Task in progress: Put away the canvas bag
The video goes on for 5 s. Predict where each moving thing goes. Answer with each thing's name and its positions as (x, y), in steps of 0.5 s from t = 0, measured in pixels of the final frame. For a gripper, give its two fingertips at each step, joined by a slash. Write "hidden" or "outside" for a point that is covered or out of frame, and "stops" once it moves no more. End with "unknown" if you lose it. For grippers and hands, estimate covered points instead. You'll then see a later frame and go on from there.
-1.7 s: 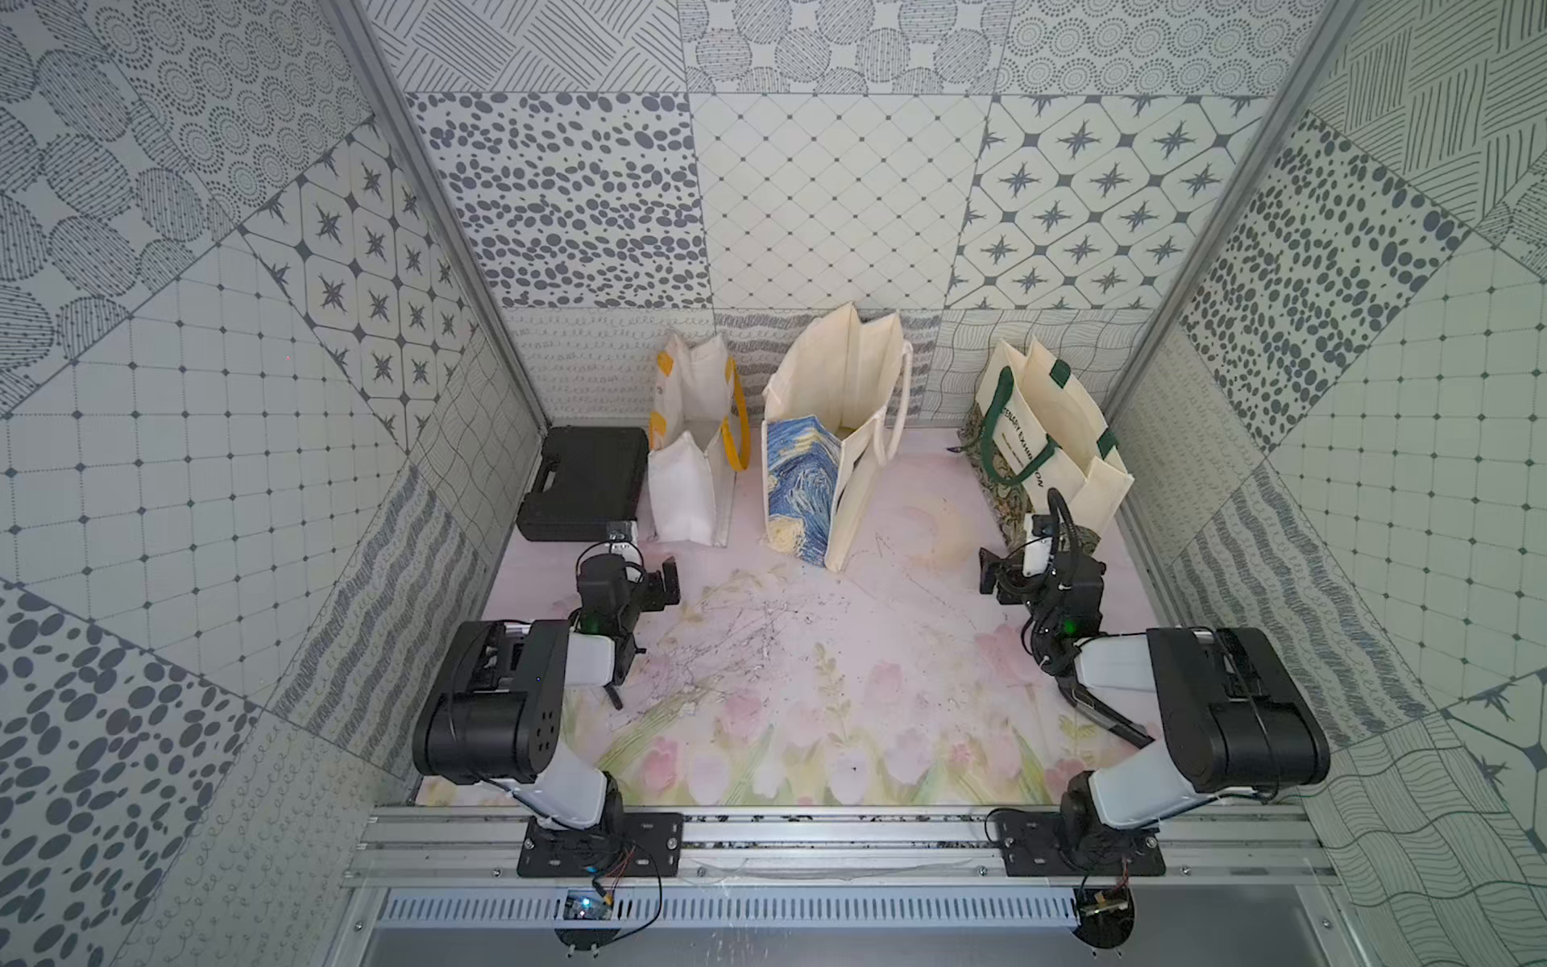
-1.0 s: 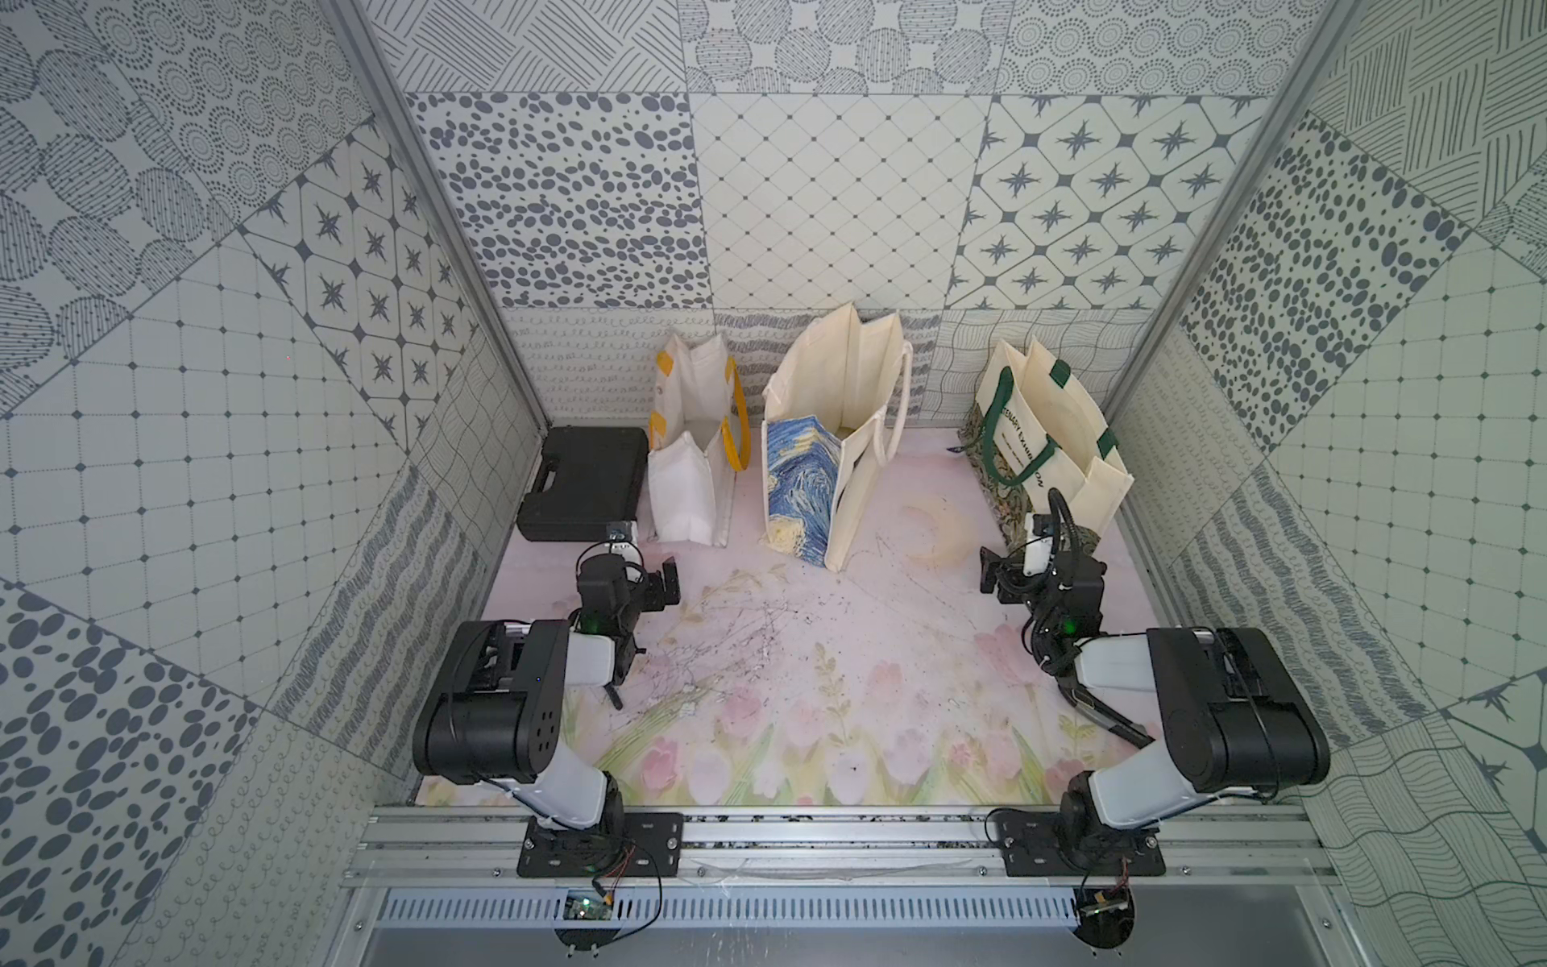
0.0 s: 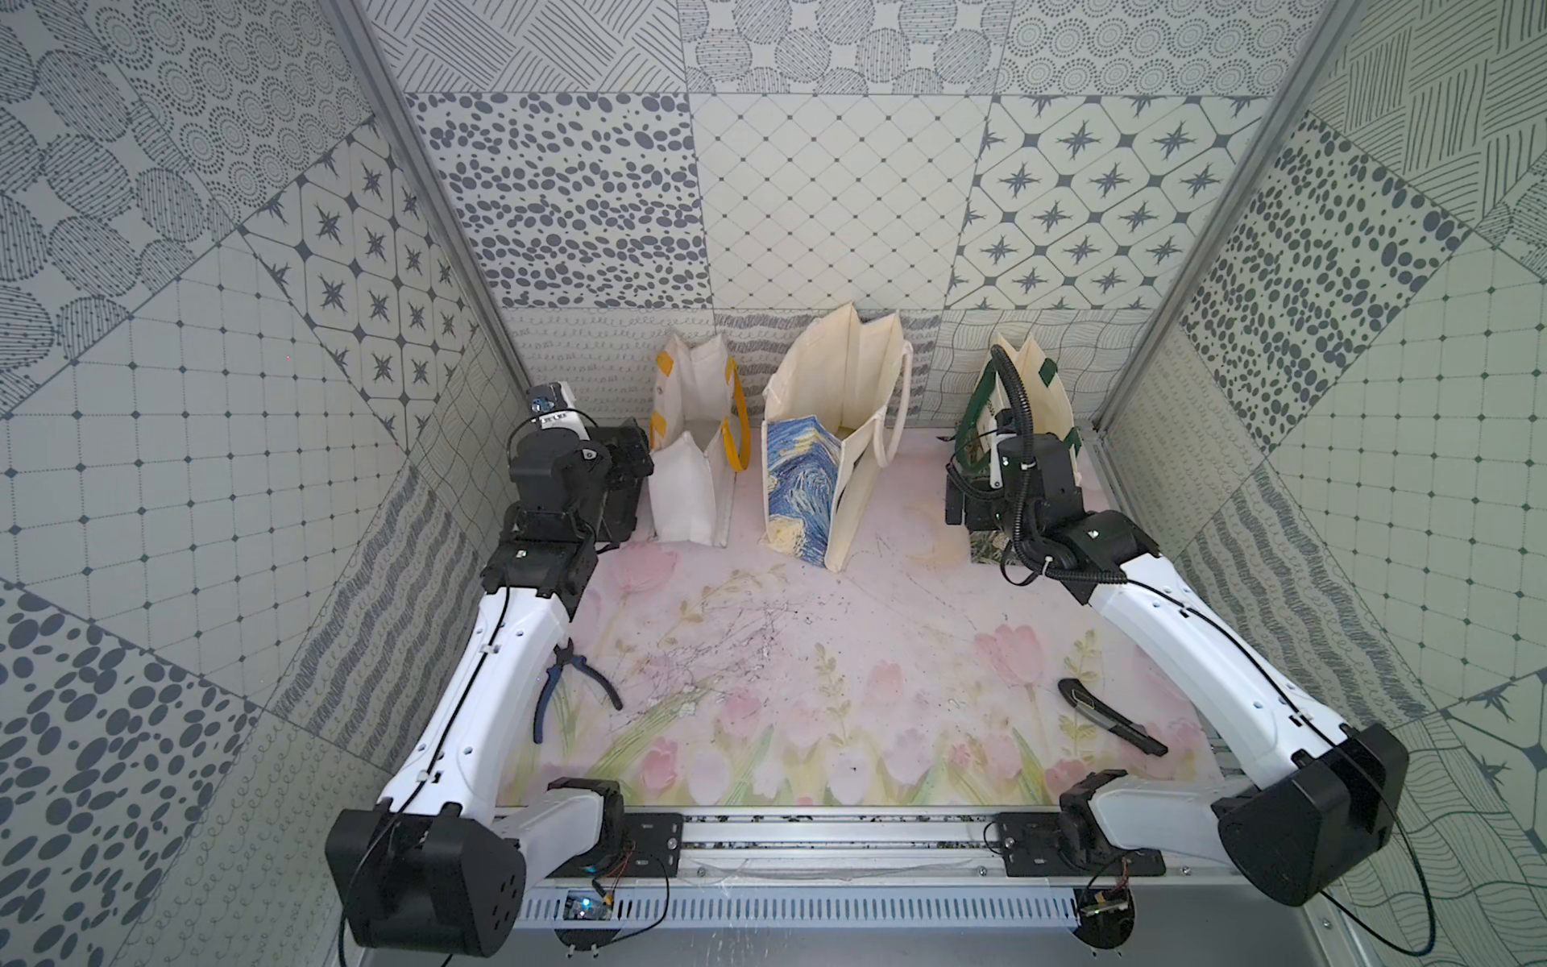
white canvas bag with yellow handles: (696, 442) (696, 442) (696, 442) (696, 442) (696, 442) (699, 442) (699, 494) (706, 557) (723, 602) (783, 646) (828, 663)
robot's left gripper: (566, 440)/(633, 423) (583, 484)/(643, 459) (625, 510)/(666, 487) (633, 492)/(678, 479) (651, 455)/(676, 452) (664, 448)/(666, 448) (669, 486)/(670, 486) (683, 590)/(685, 590) (712, 625)/(713, 625) (794, 679)/(795, 679) (879, 669)/(880, 669)
robot's right gripper: (950, 483)/(1016, 480) (938, 523)/(1002, 520) (897, 518)/(955, 519) (882, 517)/(938, 513) (887, 515)/(943, 511) (889, 527)/(945, 522) (899, 543)/(956, 538) (891, 595)/(949, 580) (899, 609)/(958, 592) (915, 612)/(977, 593) (942, 589)/(1007, 573)

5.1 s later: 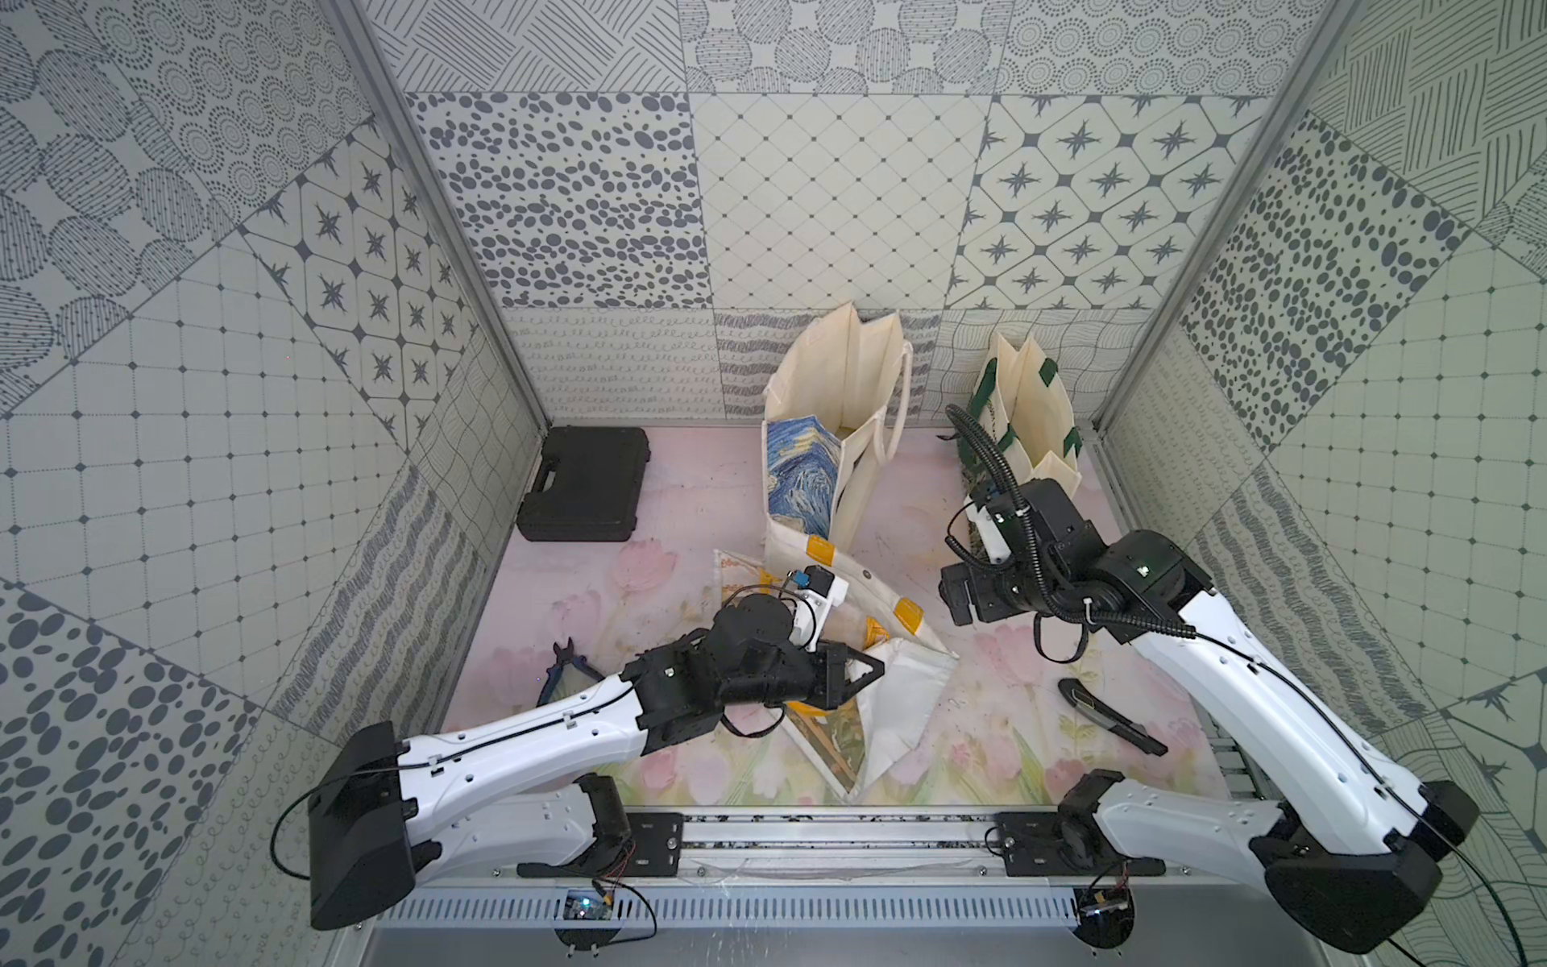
robot's left gripper: (879, 667)/(882, 668) (806, 616)/(832, 624) (706, 580)/(707, 580) (702, 594)/(703, 594) (719, 590)/(720, 590) (729, 580)/(729, 580) stops
robot's right gripper: (942, 590)/(1007, 573) (926, 585)/(987, 563) (828, 533)/(877, 513) (770, 528)/(816, 508) (745, 558)/(790, 534) (724, 566)/(768, 536) (735, 560)/(784, 527) (762, 541)/(815, 507) (752, 555)/(796, 520) (738, 553)/(780, 521) (736, 573)/(775, 542)

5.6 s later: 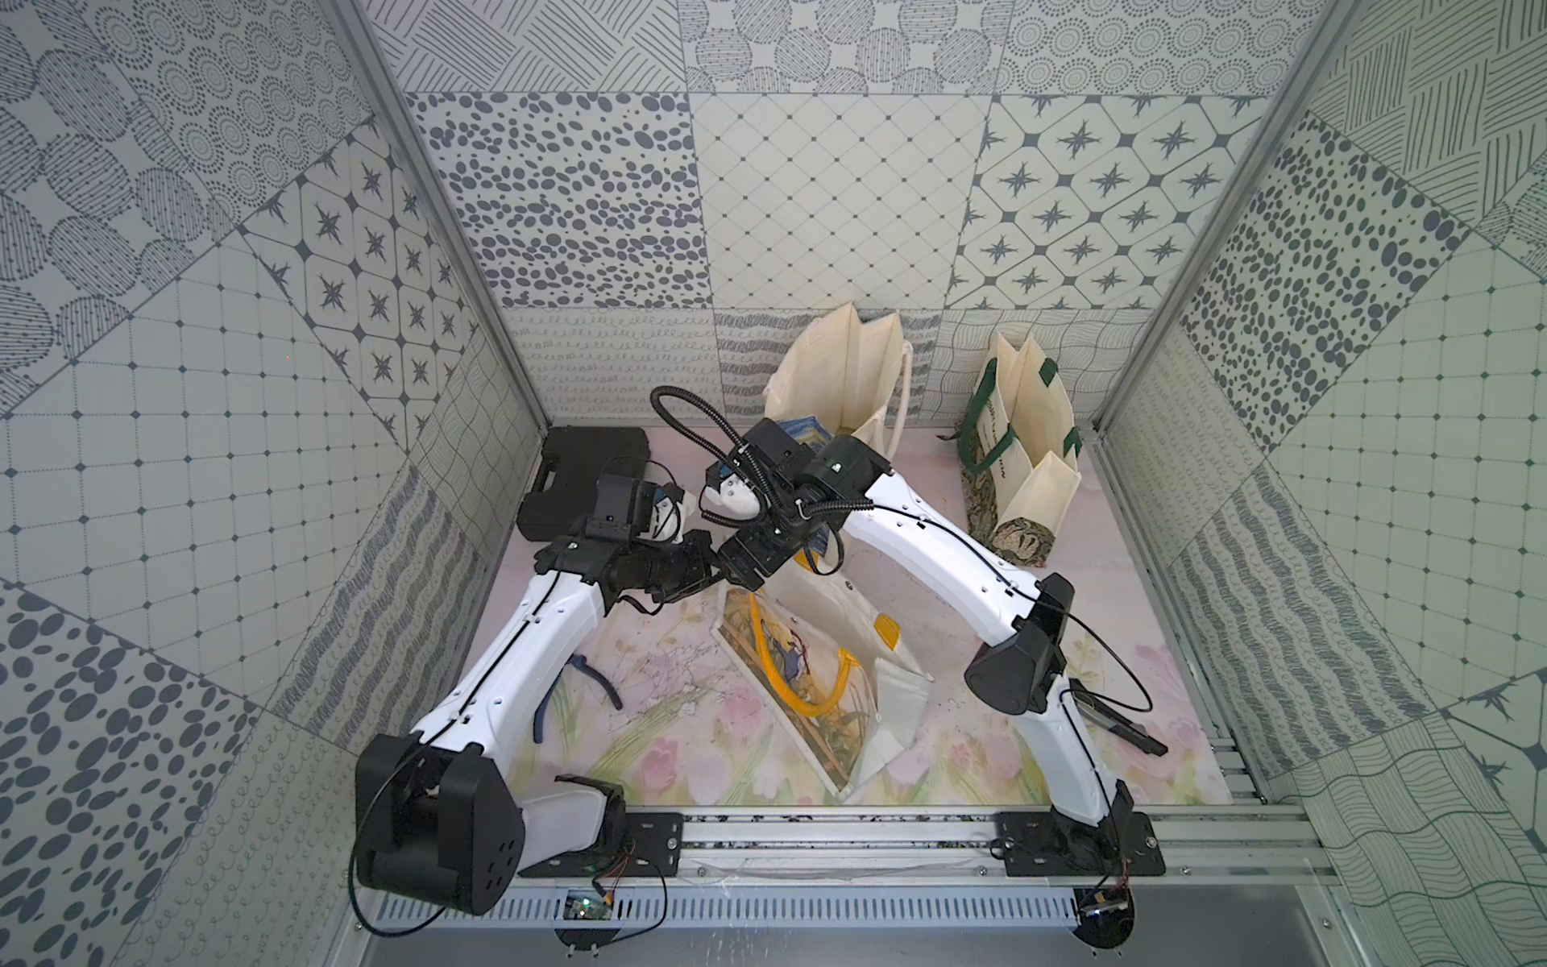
white canvas bag with yellow handles: (824, 667) (823, 669) (822, 672) (833, 676) (848, 681) (862, 686) (914, 681) (916, 681) (903, 676) (892, 666) (892, 652)
robot's left gripper: (731, 570)/(731, 570) (731, 570)/(731, 570) (731, 571)/(731, 570) (730, 570)/(730, 570) (729, 569)/(729, 568) (730, 558)/(734, 556) (757, 545)/(767, 545) (801, 558)/(806, 572) (821, 563)/(822, 580) stops
robot's right gripper: (728, 578)/(768, 542) (739, 574)/(775, 542) (742, 578)/(767, 556) (747, 578)/(763, 564) (756, 573)/(760, 570) (774, 588)/(778, 585) (851, 581)/(854, 579) (871, 597)/(872, 593) (854, 584)/(854, 580) (846, 573)/(846, 570) (846, 560)/(847, 557)

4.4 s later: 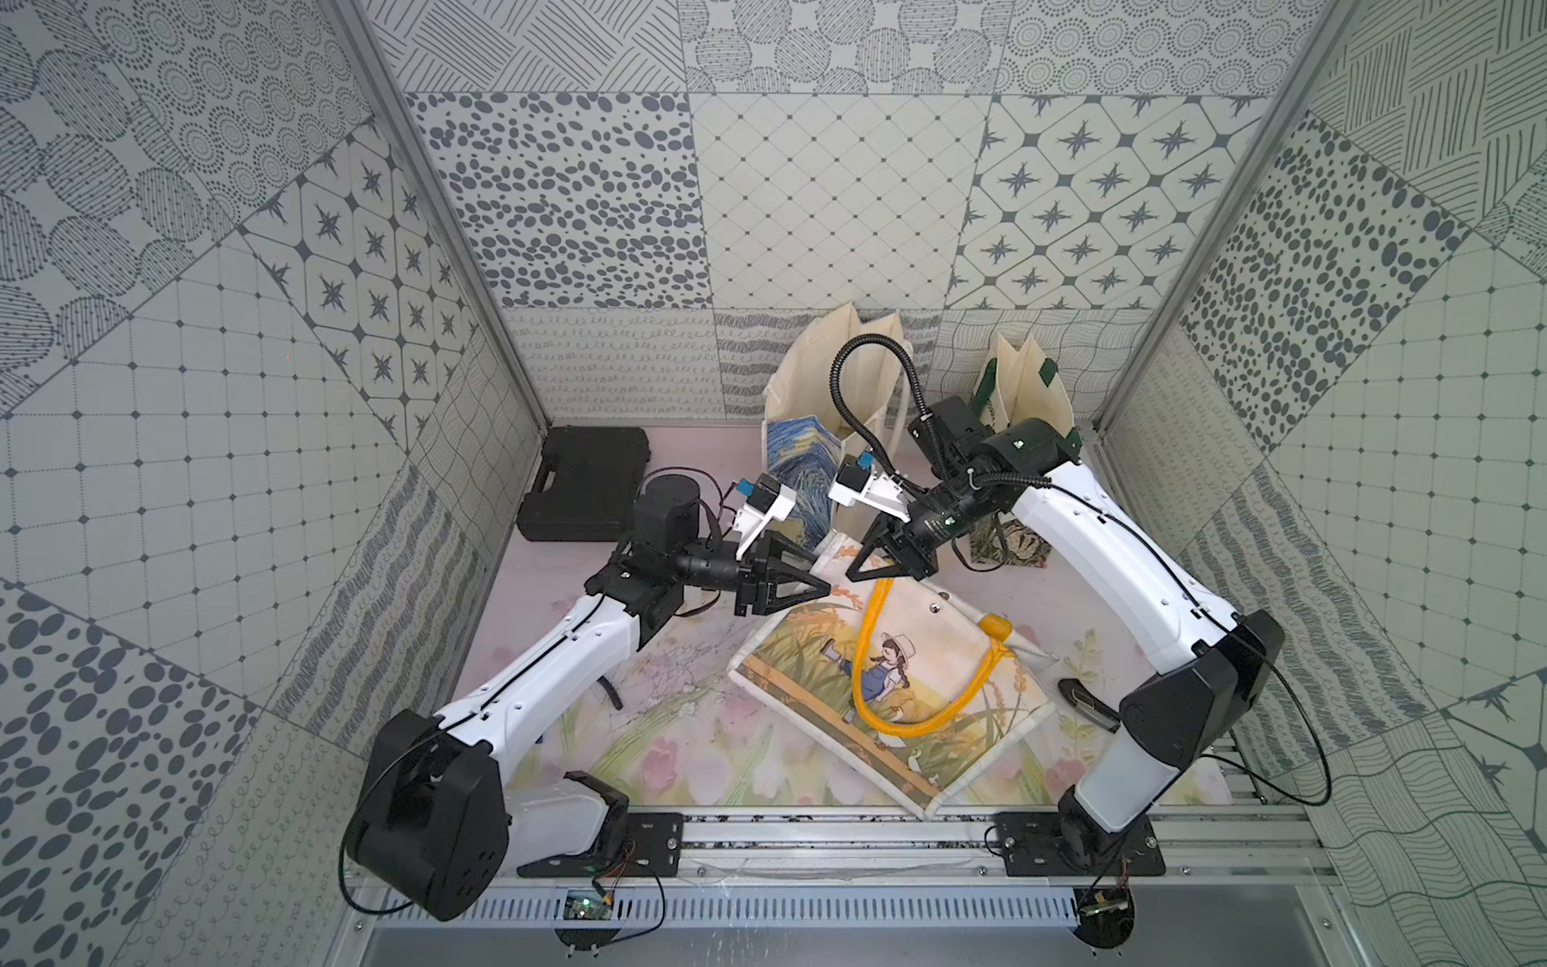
white canvas bag with yellow handles: (892, 670) (892, 656) (892, 642) (905, 624) (919, 607) (927, 590) (923, 574) (914, 595) (901, 622) (889, 637) (888, 634)
robot's left gripper: (829, 571)/(829, 589) (827, 576)/(827, 577) (824, 582)/(825, 583) (823, 589)/(823, 590) (819, 605)/(819, 606) (816, 608)/(818, 617) (816, 607)/(818, 617) (801, 562)/(815, 592) (821, 546)/(829, 578) (836, 556)/(837, 585) (847, 560)/(850, 584)
robot's right gripper: (848, 578)/(849, 575) (846, 564)/(847, 561) (855, 542)/(857, 540) (871, 526)/(873, 523) (892, 512)/(893, 510) (903, 505)/(905, 503) (908, 493)/(910, 491) (899, 517)/(901, 515) (879, 585)/(879, 581) (860, 577)/(860, 573) (854, 564)/(855, 561)

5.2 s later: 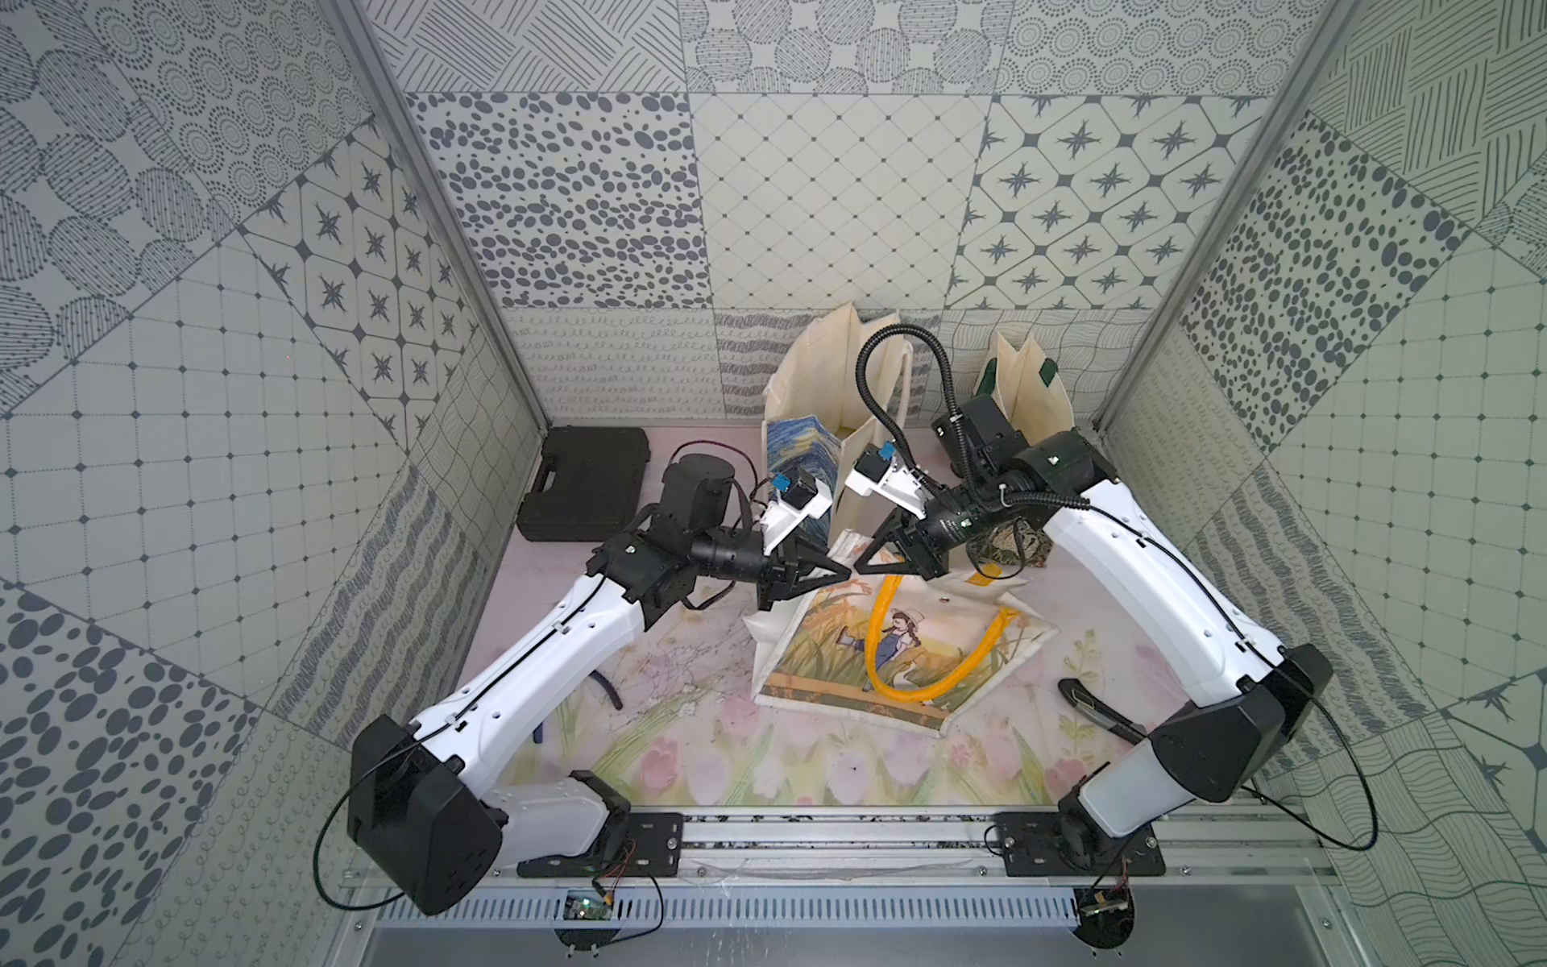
white canvas bag with yellow handles: (894, 636) (894, 631) (899, 626) (913, 608) (922, 601) (930, 595) (938, 590) (941, 589) (928, 591) (904, 621) (893, 642)
robot's left gripper: (849, 569)/(850, 578) (843, 590)/(844, 593) (842, 596)/(842, 598) (842, 599)/(842, 601) (839, 608)/(840, 610) (837, 613)/(838, 616) (837, 621)/(837, 624) (833, 631)/(834, 633) (834, 614)/(840, 630) (846, 585)/(852, 601) (857, 582)/(858, 584)
robot's right gripper: (856, 568)/(857, 565) (852, 556)/(853, 553) (864, 545)/(865, 543) (884, 530)/(885, 527) (896, 521)/(897, 517) (905, 513)/(907, 510) (908, 510)/(910, 507) (914, 506)/(915, 503) (894, 521)/(895, 517) (869, 562)/(869, 558) (855, 575)/(855, 571)

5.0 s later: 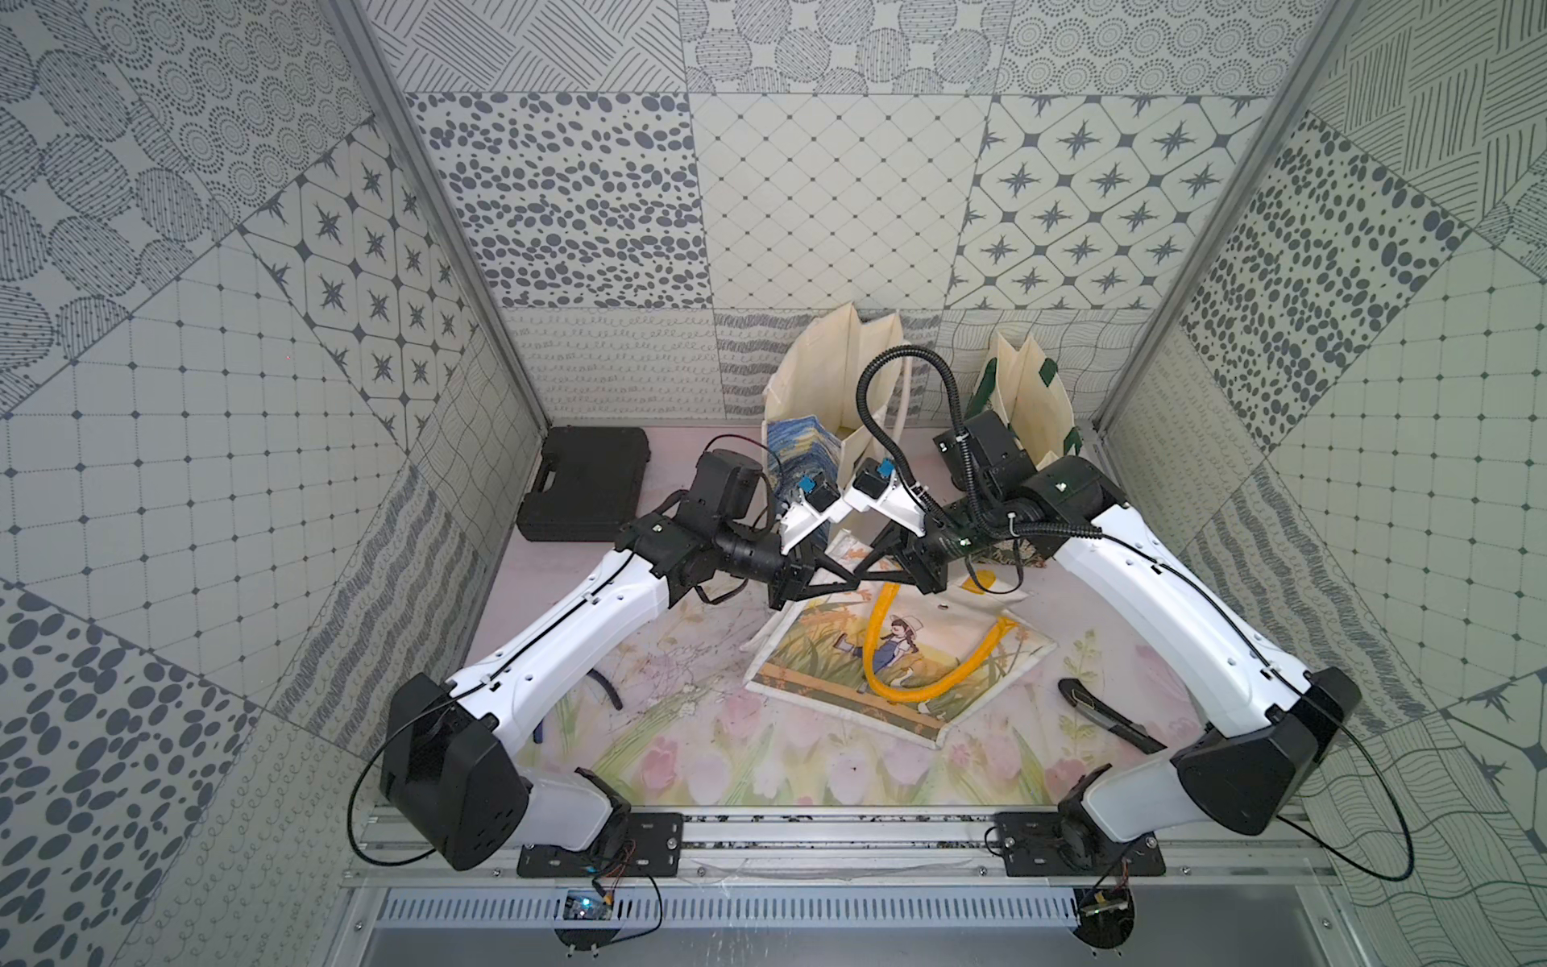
white canvas bag with yellow handles: (892, 643) (871, 639) (832, 609) (807, 600) stops
robot's left gripper: (858, 583)/(858, 585) (821, 584)/(821, 586) (776, 557)/(776, 558) (761, 538)/(761, 540) (757, 532)/(757, 533) (757, 537)/(757, 538) (756, 541)/(757, 542) (756, 542)/(756, 543) (756, 539)/(756, 540) (755, 537)/(756, 539) (740, 503)/(750, 512)
robot's right gripper: (855, 576)/(856, 572) (847, 600)/(849, 579) (845, 600)/(847, 580) (862, 610)/(867, 588) (872, 619)/(879, 598) (880, 628)/(888, 607) (884, 637)/(891, 615) (878, 659)/(882, 636) (874, 667)/(879, 645) (884, 644)/(886, 638) (881, 663)/(884, 657)

